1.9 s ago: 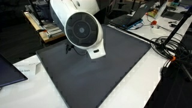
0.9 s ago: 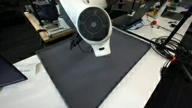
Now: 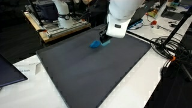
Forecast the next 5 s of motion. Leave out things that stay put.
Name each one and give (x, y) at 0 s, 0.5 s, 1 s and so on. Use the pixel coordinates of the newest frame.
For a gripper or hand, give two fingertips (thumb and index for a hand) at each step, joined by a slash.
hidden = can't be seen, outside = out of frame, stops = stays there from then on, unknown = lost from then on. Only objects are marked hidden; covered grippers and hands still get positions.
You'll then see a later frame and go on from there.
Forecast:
teal plastic scoop: (105, 42) (102, 37) (98, 31) (103, 30) (105, 28) (102, 27) (98, 25) (94, 23) (95, 26) (96, 30) (97, 33)
human hand: (89, 3)/(86, 4) (89, 2)/(86, 4) (88, 2)/(86, 4) (88, 2)/(86, 4) (88, 2)/(86, 4) (95, 3)/(94, 5) (102, 4)/(103, 7) (110, 5)/(112, 8) stops
gripper: (104, 39)/(109, 35) (100, 33)/(106, 31) (97, 25)/(104, 23) (101, 23)/(108, 20) (103, 20)/(109, 17) (94, 15)/(101, 13) (89, 14)/(95, 12) (89, 14)/(95, 13) (95, 19)/(101, 17) (94, 23)/(101, 21) (92, 26)/(98, 24)

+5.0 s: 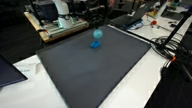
teal plastic scoop: (97, 33) (97, 29) (96, 25) (97, 31) (96, 36) (95, 38) (95, 41) (95, 43) hidden hidden hidden
human hand: (109, 6)/(111, 7) (109, 6)/(111, 7) (109, 6)/(112, 7) (109, 6)/(112, 8) (109, 6)/(112, 8) outside outside outside outside (88, 2)/(86, 4) outside
gripper: (92, 26)/(98, 24) (91, 23)/(96, 21) (89, 20)/(94, 18) (92, 28)/(97, 26) (91, 32)/(97, 32) (91, 35)/(97, 35) (92, 38)/(98, 38) (93, 40)/(98, 40) (93, 42)/(98, 42) (92, 43)/(98, 43) (92, 45)/(98, 45)

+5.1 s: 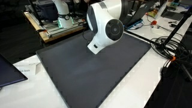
teal plastic scoop: hidden hidden (93, 43) (91, 41) (90, 39) (91, 39) (95, 40) stops
human hand: outside (88, 2)/(86, 3) outside (109, 3)/(112, 5) (108, 5)/(110, 6) (108, 6)/(111, 7) (108, 6)/(110, 7) (98, 3)/(98, 5) (89, 1)/(87, 3) (90, 1)/(88, 3) (91, 1)/(89, 3)
gripper: (92, 44)/(98, 44) (92, 41)/(98, 41) (91, 39)/(96, 39) (88, 36)/(94, 36) (86, 33)/(92, 33) (86, 32)/(93, 32) (91, 31)/(97, 32) (93, 30)/(99, 32) (95, 30)/(100, 32) (98, 30)/(102, 33) (99, 30)/(103, 33)

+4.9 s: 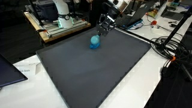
teal plastic scoop: (95, 39) (95, 39) (95, 38) (95, 38) (95, 39) (96, 40) (97, 40) (98, 40) (98, 40) (99, 42) (100, 44)
human hand: (91, 1)/(89, 3) outside outside (90, 1)/(88, 3) (89, 2)/(87, 3) outside outside outside (109, 4)/(111, 5) stops
gripper: (99, 30)/(104, 33) (100, 30)/(104, 33) (99, 29)/(104, 33) (98, 28)/(103, 31) (96, 29)/(101, 31) (96, 31)/(101, 31) (96, 33)/(101, 31) (95, 33)/(99, 30) (95, 34)/(98, 31) (96, 37)/(98, 33) (96, 41)/(97, 37)

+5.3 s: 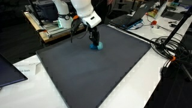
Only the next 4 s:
teal plastic scoop: (99, 45) (100, 45) (100, 45) (99, 42) (96, 34) (97, 31) (99, 29) (98, 30) (98, 31)
gripper: (95, 42)/(96, 38) (96, 43)/(96, 38) (96, 43)/(96, 38) (94, 38)/(95, 34) (93, 28)/(95, 24) (92, 20)/(96, 17) (95, 20)/(99, 18) (92, 23)/(97, 21) (92, 23)/(97, 21)

